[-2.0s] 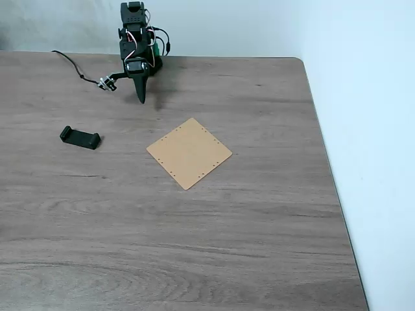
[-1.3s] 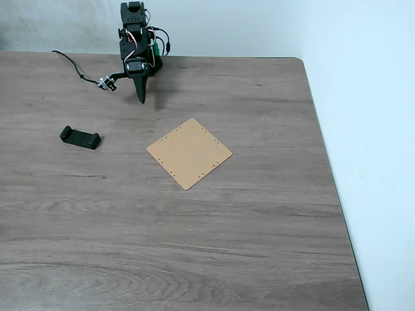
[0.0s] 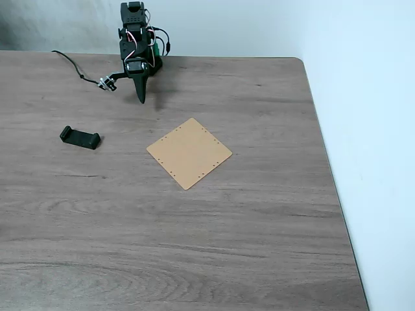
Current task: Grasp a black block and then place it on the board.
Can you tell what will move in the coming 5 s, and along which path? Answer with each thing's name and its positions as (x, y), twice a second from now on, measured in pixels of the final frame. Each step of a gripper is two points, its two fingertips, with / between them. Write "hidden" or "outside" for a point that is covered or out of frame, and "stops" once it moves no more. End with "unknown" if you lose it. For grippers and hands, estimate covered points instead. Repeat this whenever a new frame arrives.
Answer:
gripper: (142, 105)/(142, 105) (142, 105)/(142, 105) (142, 105)/(142, 105) (127, 99)/(127, 99) (101, 109)/(108, 112) (86, 118)/(95, 123) (72, 120)/(83, 125) (65, 123)/(76, 128) (60, 127)/(71, 131) (56, 131)/(67, 135) (55, 134)/(64, 138)

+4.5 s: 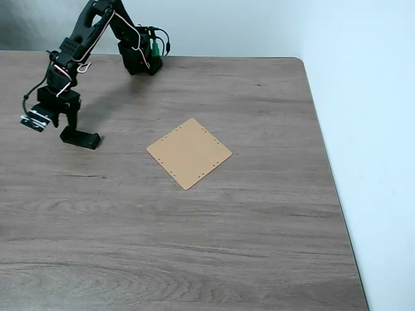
black phone-clamp block: (80, 138) (82, 135) (84, 132) (95, 130) (144, 129) (175, 130) (179, 135) (183, 141) (185, 144) (187, 148) (188, 149)
gripper: (56, 131)/(67, 135) (55, 134)/(64, 138) (55, 136)/(55, 136) (74, 123)/(74, 123) (133, 122)/(134, 122) (168, 131)/(169, 131) (173, 136)/(173, 137) (170, 139)/(170, 139) (172, 140)/(172, 140) (172, 141)/(179, 143) (157, 134)/(161, 134)

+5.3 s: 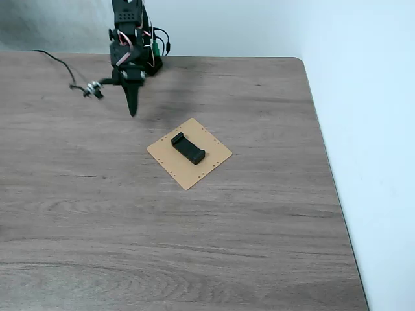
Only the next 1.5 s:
gripper: (134, 118)/(134, 118) (134, 101)/(134, 101) (140, 101)/(140, 101) (140, 106)/(140, 106)

